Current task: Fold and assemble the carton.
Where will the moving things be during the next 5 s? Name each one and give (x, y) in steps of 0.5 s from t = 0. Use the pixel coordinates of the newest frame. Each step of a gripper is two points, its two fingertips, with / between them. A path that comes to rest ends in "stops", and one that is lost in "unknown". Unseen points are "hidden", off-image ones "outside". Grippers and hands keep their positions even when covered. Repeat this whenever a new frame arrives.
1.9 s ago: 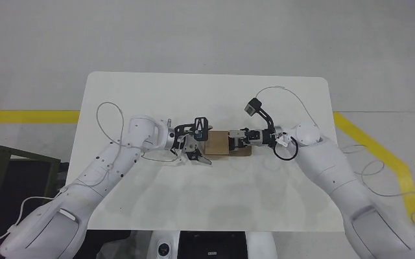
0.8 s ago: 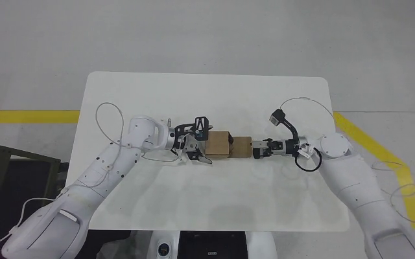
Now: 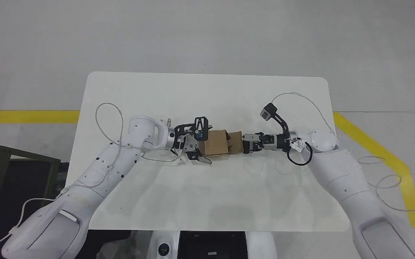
robot's right gripper: (244, 137)/(239, 145) (252, 136)/(247, 145) (249, 137)/(245, 147) (249, 131)/(241, 144) (243, 137)/(239, 147) (239, 135)/(234, 142) (242, 133)/(233, 141) (235, 140)/(236, 144) (247, 134)/(249, 138) (248, 138)/(250, 142) (249, 138)/(250, 143)

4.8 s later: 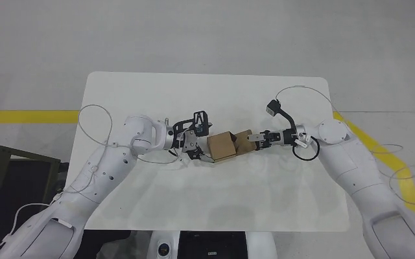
brown cardboard carton: (229, 145) (231, 144) (231, 145) (231, 145) (231, 145) (231, 145) (230, 144) (229, 144) (226, 142) (223, 141) (221, 141)
robot's right gripper: (249, 138)/(250, 143) (249, 138)/(250, 143) (249, 139)/(250, 143) (250, 140)/(251, 144) (250, 140)/(251, 145) (249, 140)/(248, 145) (250, 142)/(249, 151) (249, 140)/(246, 149) (249, 133)/(242, 141) (244, 131)/(235, 139) (242, 133)/(234, 142)

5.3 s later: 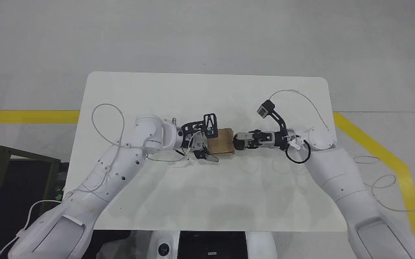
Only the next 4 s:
robot's left gripper: (214, 125)/(218, 162) (214, 125)/(217, 162) (214, 125)/(217, 162) (213, 124)/(217, 162) (212, 125)/(216, 162) (214, 125)/(218, 163) (214, 125)/(218, 162) (214, 125)/(217, 162) (200, 109)/(207, 147)
robot's right gripper: (238, 135)/(233, 142) (234, 144)/(233, 148) (233, 146)/(233, 148) (233, 147)/(233, 148) (231, 147)/(232, 147) (229, 145)/(229, 145) (229, 145)/(229, 145) (233, 141)/(233, 142) (242, 131)/(243, 132)

